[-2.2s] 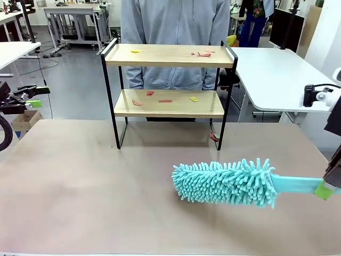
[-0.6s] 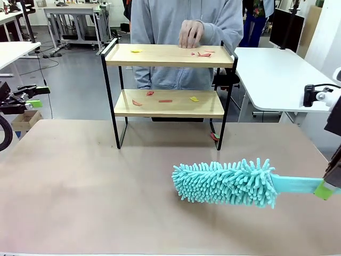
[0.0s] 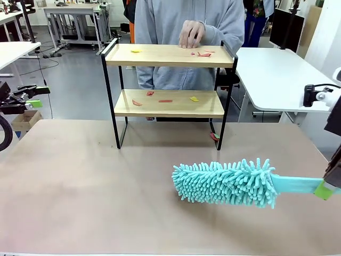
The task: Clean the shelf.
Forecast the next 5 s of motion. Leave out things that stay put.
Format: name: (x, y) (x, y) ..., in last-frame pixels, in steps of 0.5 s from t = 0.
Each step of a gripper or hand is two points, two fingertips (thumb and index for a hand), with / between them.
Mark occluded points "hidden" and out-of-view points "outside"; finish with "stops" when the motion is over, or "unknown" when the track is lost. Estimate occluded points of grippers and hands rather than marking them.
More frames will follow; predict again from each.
turquoise microfiber duster: (246, 183) (229, 148) (211, 112) (165, 49) (135, 12) (133, 12) (123, 17) (110, 26) (111, 28) (113, 38) (118, 40)
hand on the right: (181, 41)/(180, 46) (189, 25)/(189, 30) (197, 10)/(198, 14) outside outside outside outside outside outside outside outside
robot's right gripper: (320, 194)/(319, 197) (316, 184)/(314, 186) (296, 123)/(294, 126) (203, 33)/(196, 32) (163, 18)/(156, 17) (167, 13)/(160, 11) (142, 22)/(136, 20) (109, 35)/(103, 34) (107, 37)/(102, 36) (108, 51)/(103, 51) (109, 57)/(104, 56)

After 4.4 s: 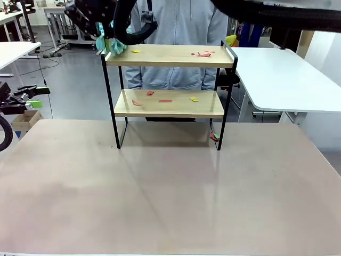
turquoise microfiber duster: (112, 37) (117, 39) (122, 41) (137, 43) (181, 47) (218, 48) (224, 48) (218, 31) (182, 23) (158, 66) (193, 137)
yellow paper scrap: (136, 51) (139, 51) (141, 51) (155, 51) hidden hidden (200, 102) stops
tiny red paper scrap: (193, 54) (193, 54) (193, 54) (193, 54) hidden hidden (212, 103) stops
bent red paper strip: (204, 55) (204, 55) (204, 55) (204, 55) (208, 55) hidden (209, 146) (209, 146) (209, 146) (209, 146) hidden
thin pink paper strip: (210, 52) (210, 52) (210, 52) (210, 52) (211, 52) hidden (229, 131) stops
robot's right gripper: (107, 48)/(102, 47) (109, 57)/(104, 56) (110, 57)/(105, 57) (134, 56)/(130, 55) (177, 66)/(173, 64) (221, 75)/(216, 73) (223, 70)/(218, 69) (221, 50)/(217, 48) (204, 34)/(200, 32) (210, 80)/(207, 79) (250, 145)/(248, 146)

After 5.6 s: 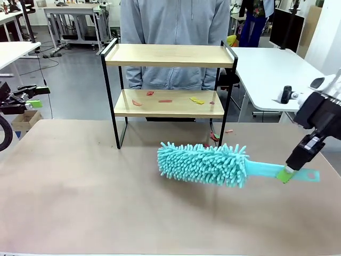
turquoise microfiber duster: (224, 166) (224, 166) (224, 166) (224, 165) (224, 165) (224, 165) (213, 155) (201, 145) (177, 122) (167, 113) (155, 103)
hand on the left: outside outside outside (164, 90)/(160, 96) (180, 86)/(178, 92) (181, 87)/(179, 93) (181, 87)/(179, 94) (181, 87)/(179, 94) outside outside outside
robot's right gripper: (280, 181)/(279, 182) (282, 179)/(281, 180) (282, 179)/(280, 180) (282, 179)/(280, 180) (282, 179)/(280, 180) (282, 179)/(280, 180) (282, 179)/(280, 180) (252, 163)/(251, 164) (205, 140)/(203, 140) (207, 143)/(204, 143) (184, 130)/(181, 130)

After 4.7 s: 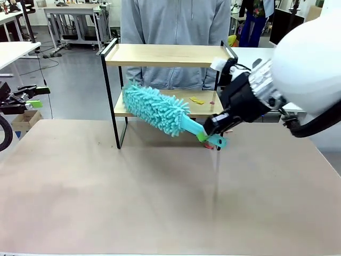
turquoise microfiber duster: (167, 113) (147, 97) (145, 91) (141, 85) (133, 87) (134, 91) (135, 95) (139, 92) (166, 91) (175, 90) (166, 89)
creased pink paper strip: hidden hidden (137, 103) (137, 103) hidden hidden hidden hidden (148, 106) stops
robot's right gripper: (203, 140)/(200, 141) (173, 126)/(169, 126) (158, 115)/(155, 114) (144, 106)/(140, 105) (135, 109)/(132, 108) (133, 114)/(129, 113) (133, 120)/(129, 119) (136, 117)/(133, 116) (162, 115)/(158, 113) (176, 115)/(172, 113) (167, 114)/(163, 113)

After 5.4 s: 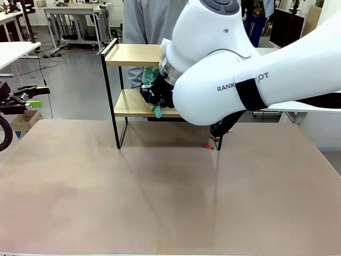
turquoise microfiber duster: (155, 87) (146, 90) (145, 92) (154, 92) (188, 93) (213, 94) (216, 94) (210, 93) (184, 92) (159, 119) (192, 162)
creased pink paper strip: (148, 106) hidden hidden hidden hidden hidden hidden hidden hidden (223, 111) (223, 111)
robot's right gripper: (157, 111)/(153, 110) (142, 112)/(138, 111) (142, 118)/(139, 117) (155, 117)/(151, 117) (190, 119)/(186, 118) (218, 122)/(214, 121) (223, 124)/(219, 123) (220, 124)/(216, 124) (193, 116)/(189, 116) (186, 141)/(182, 141) (265, 182)/(263, 182)

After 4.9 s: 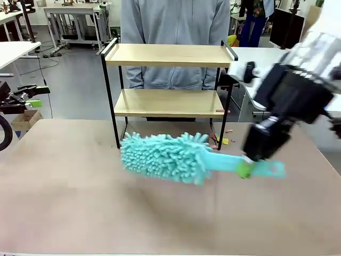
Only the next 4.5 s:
turquoise microfiber duster: (189, 161) (207, 167) (226, 174) (241, 178) (244, 171) (239, 140) (221, 122) (219, 127) (212, 127) (198, 117)
robot's left gripper: (43, 104)/(50, 91) (43, 104)/(50, 91) (43, 104)/(50, 91) (43, 104)/(50, 91) (38, 103)/(48, 90) (23, 120)/(43, 105) (48, 134)/(61, 117) (68, 133)/(76, 115) (114, 133)/(113, 116) (141, 143)/(139, 126)
robot's right gripper: (245, 176)/(242, 176) (331, 190)/(331, 190) (327, 194)/(327, 194) (328, 193)/(328, 193) (331, 177)/(332, 177) (311, 132)/(313, 133) (286, 120)/(287, 121) (285, 124)/(287, 125) (271, 120)/(273, 122) (253, 115)/(255, 116)

